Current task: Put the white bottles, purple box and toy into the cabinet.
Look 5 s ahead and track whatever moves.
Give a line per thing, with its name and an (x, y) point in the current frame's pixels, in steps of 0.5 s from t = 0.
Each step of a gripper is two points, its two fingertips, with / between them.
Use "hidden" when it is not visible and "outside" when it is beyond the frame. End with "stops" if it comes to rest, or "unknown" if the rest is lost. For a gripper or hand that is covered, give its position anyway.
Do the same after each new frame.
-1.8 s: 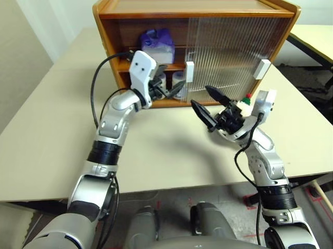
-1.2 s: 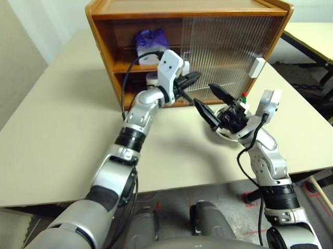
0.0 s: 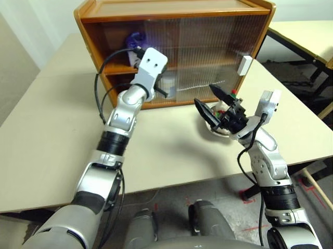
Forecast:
ribbed glass sliding door: (187, 60) (164, 61) (151, 61) (154, 61) (155, 61) (156, 61) (156, 61) (156, 61) (158, 60) (159, 60) (163, 59)
ribbed glass sliding door: (215, 58) (220, 58) (227, 59) (231, 59) (232, 59) (233, 60) (229, 60) (222, 60) (196, 60) (176, 60) (176, 59)
white Christmas plush toy: (223, 115) (226, 117) (231, 118) (235, 119) (237, 120) (237, 120) (238, 120) (237, 120) (238, 121) (239, 122) (244, 123)
steel bowl with handles: (224, 121) (227, 122) (232, 124) (235, 125) (237, 126) (237, 126) (237, 126) (237, 126) (239, 127) (239, 127) (244, 129)
left gripper: (162, 64)/(165, 66) (137, 69)/(139, 71) (128, 76)/(133, 79) (136, 85)/(150, 93) (137, 94)/(152, 109) (136, 99)/(149, 115) (135, 99)/(149, 116) (134, 100)/(148, 115) stops
right gripper: (209, 85)/(194, 99) (207, 85)/(192, 99) (211, 85)/(197, 99) (229, 82)/(213, 95) (266, 74)/(256, 79) (284, 69)/(280, 70) (274, 70)/(271, 71) (258, 72)/(255, 74) (231, 71)/(228, 73) (213, 68)/(210, 70) (247, 75)/(237, 81)

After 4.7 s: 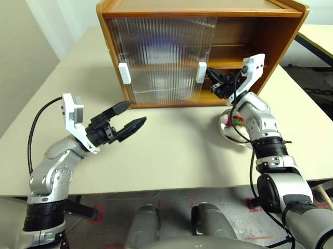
ribbed glass sliding door: (158, 60) (166, 59) (164, 60) (166, 59) (164, 59) (165, 59) (165, 59) (163, 59) (165, 59) (167, 59) (169, 59)
ribbed glass sliding door: (171, 60) (178, 59) (177, 60) (178, 60) (177, 60) (178, 60) (178, 60) (176, 60) (178, 59) (180, 59) (181, 59)
white Christmas plush toy: (238, 122) (248, 123) (247, 123) (247, 123) (250, 116) (257, 67) (258, 43) (252, 44) (246, 46) (248, 47) (250, 47)
steel bowl with handles: (239, 128) (247, 130) (245, 130) (247, 130) (245, 130) (246, 130) (246, 131) (245, 130) (247, 130) stops
right gripper: (209, 67)/(206, 69) (272, 80)/(257, 88) (262, 123)/(250, 127) (247, 121)/(238, 119) (252, 109)/(248, 110) (262, 59)/(259, 61) (264, 33)/(261, 35) (255, 35)/(251, 36) (262, 32)/(256, 36) (265, 71)/(260, 71) (264, 117)/(261, 112)

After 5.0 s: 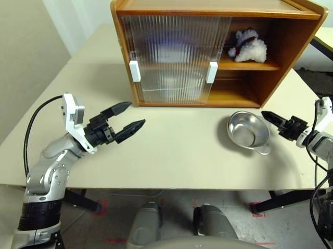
ribbed glass sliding door: (181, 59) (181, 59) (180, 59) (180, 59) (179, 59) (177, 59) (176, 59) (178, 58) (176, 59) (181, 59) (190, 59)
steel bowl with handles: (249, 131) (246, 130) (246, 115) (233, 99) (234, 89) (227, 87) (224, 86) (226, 86) (224, 86) (229, 87) (231, 87)
right gripper: (264, 117)/(261, 112) (258, 118)/(256, 115) (259, 106)/(258, 104) (249, 95)/(248, 93) (250, 88)/(249, 86) (242, 87)/(241, 85) (240, 88)/(243, 79) (237, 99)/(238, 93) (215, 102)/(216, 99) (202, 82)/(201, 82) (209, 73)/(207, 75)

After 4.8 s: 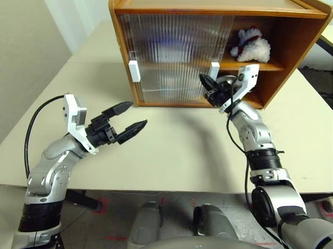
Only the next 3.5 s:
ribbed glass sliding door: (170, 59) (170, 59) (171, 59) (171, 59) (170, 59) (172, 58) (174, 58) (178, 58)
ribbed glass sliding door: (182, 59) (201, 59) (220, 60) (238, 61) (248, 61) (251, 62) (254, 62) (257, 63)
white Christmas plush toy: (252, 47) (252, 47) (252, 47) (251, 47) (252, 48) (254, 48) (257, 49) (262, 49)
steel bowl with handles: (231, 87) (231, 87) (231, 86) (231, 86) (231, 86) (232, 86) (234, 87) (237, 88)
left gripper: (133, 102)/(148, 120) (134, 101)/(149, 120) (136, 101)/(150, 119) (136, 100)/(151, 118) (135, 101)/(149, 119) (116, 107)/(133, 118) (94, 113)/(114, 117) (84, 115)/(106, 115)
right gripper: (201, 74)/(199, 75) (222, 73)/(219, 74) (242, 73)/(239, 74) (260, 73)/(257, 74) (267, 73)/(264, 74) (280, 85)/(273, 86) (296, 100)/(282, 100) (308, 109)/(290, 108)

